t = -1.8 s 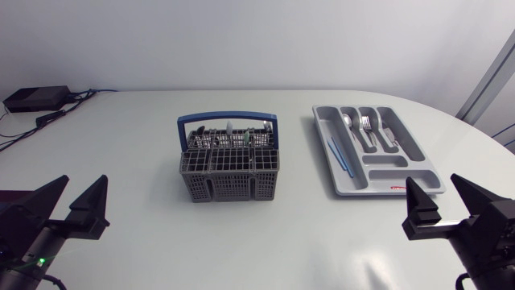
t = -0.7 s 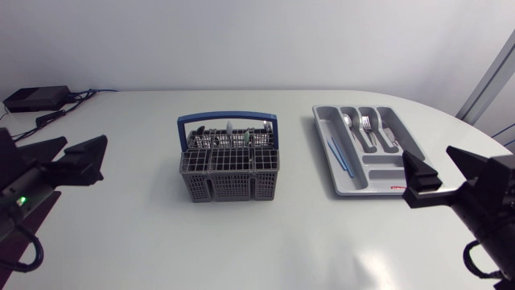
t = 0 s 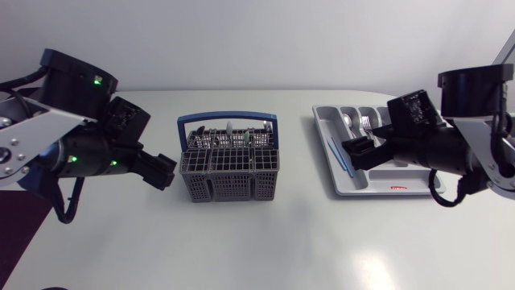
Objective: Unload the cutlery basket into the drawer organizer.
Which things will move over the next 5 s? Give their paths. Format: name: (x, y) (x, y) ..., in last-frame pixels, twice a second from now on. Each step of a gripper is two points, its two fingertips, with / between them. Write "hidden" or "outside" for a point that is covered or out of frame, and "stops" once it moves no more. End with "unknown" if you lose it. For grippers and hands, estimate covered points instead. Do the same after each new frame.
gray cutlery basket with blue handle: (230, 163) (230, 163) (228, 166) (227, 169) (232, 175) (236, 178) (234, 179) (230, 179) (227, 179) (226, 178) (224, 174)
round metal spoon: (266, 143) (266, 143) (268, 150) (270, 157) (272, 174) (273, 184) (266, 193) (257, 201) (253, 204) (248, 203) (225, 200)
oval metal spoon: (203, 145) (203, 145) (205, 145) (207, 145) (226, 146) (238, 147) (246, 150) (253, 153) (256, 155) (256, 155) (257, 159)
green plastic spoon: (246, 149) (246, 149) (246, 154) (246, 159) (246, 171) (247, 177) (245, 179) (241, 181) (238, 182) (236, 181) (226, 178)
pale gray plastic spoon: (230, 142) (230, 142) (231, 145) (233, 148) (243, 156) (250, 161) (253, 165) (254, 170) (253, 172) (253, 172) (247, 173)
robot's left gripper: (143, 153)/(176, 173) (164, 165)/(189, 187) (183, 204)/(188, 213) (183, 193)/(188, 198) (190, 176)/(194, 181) (178, 162)/(182, 166) (191, 155)/(196, 159) (204, 131)/(209, 134) (176, 179)/(184, 194) (191, 219)/(195, 241) (184, 200)/(192, 217)
robot's right gripper: (340, 146)/(372, 134) (315, 151)/(338, 134) (288, 121)/(290, 119) (269, 129)/(269, 129) (258, 162)/(258, 162) (305, 154)/(305, 154) (282, 189)/(282, 189) (278, 183)/(278, 183) (281, 143)/(281, 143) (262, 128)/(262, 128) (266, 145)/(266, 145)

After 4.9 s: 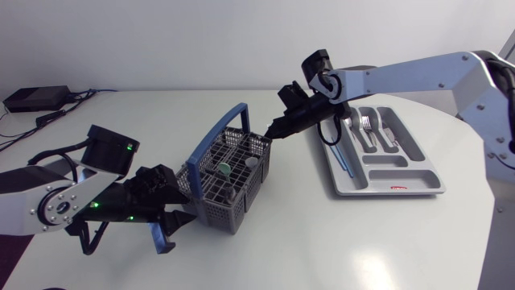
round metal spoon: (229, 202) (212, 193) (195, 184) (185, 179) (185, 179) (185, 179) (185, 179) (185, 179) (183, 177) (173, 162) (175, 141)
oval metal spoon: (257, 158) (257, 164) (257, 170) stops
green plastic spoon: (228, 179) (222, 173) (215, 168) (212, 164) stops
pale gray plastic spoon: (249, 173) (241, 174) (233, 175) stops
robot's left gripper: (190, 208)/(196, 226) (175, 174)/(184, 188) (146, 141)/(163, 162) (157, 158)/(179, 190) (169, 156)/(191, 185) (160, 158)/(180, 180) (169, 171)/(177, 180) (174, 173)/(177, 177) (175, 172)/(176, 173) (170, 156)/(170, 157) (148, 116)/(149, 117)
robot's right gripper: (263, 140)/(263, 140) (273, 168)/(273, 168) (276, 169)/(288, 159) (282, 177)/(302, 161) (287, 183)/(307, 166) (290, 184)/(310, 168) (292, 190)/(312, 173) (292, 191)/(312, 174) (292, 192)/(311, 174) (290, 193)/(309, 175) (291, 179)/(312, 158)

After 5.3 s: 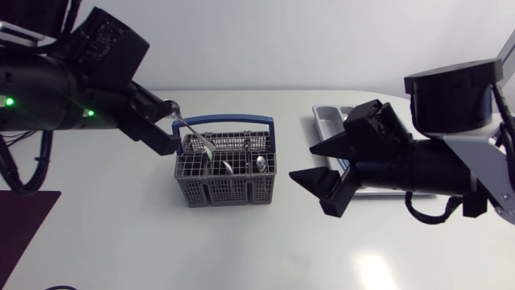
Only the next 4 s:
round metal spoon: (187, 124) (237, 159) (260, 143) (270, 147) (272, 146) (274, 147) (274, 147) (273, 150) (308, 157)
robot's left gripper: (171, 117)/(172, 118) (219, 151)/(220, 151) (246, 138)/(247, 138) (251, 136)/(252, 136) (251, 136)/(252, 137) (254, 138)/(255, 139) (254, 138)/(255, 138) (248, 136)/(260, 141) (215, 104)/(248, 112)
robot's right gripper: (288, 178)/(311, 152) (268, 180)/(294, 147) (257, 165)/(282, 133) (258, 164)/(273, 143) (264, 158)/(274, 144) (263, 146)/(272, 135) (266, 145)/(267, 142) (267, 147)/(267, 147) (291, 163)/(291, 163)

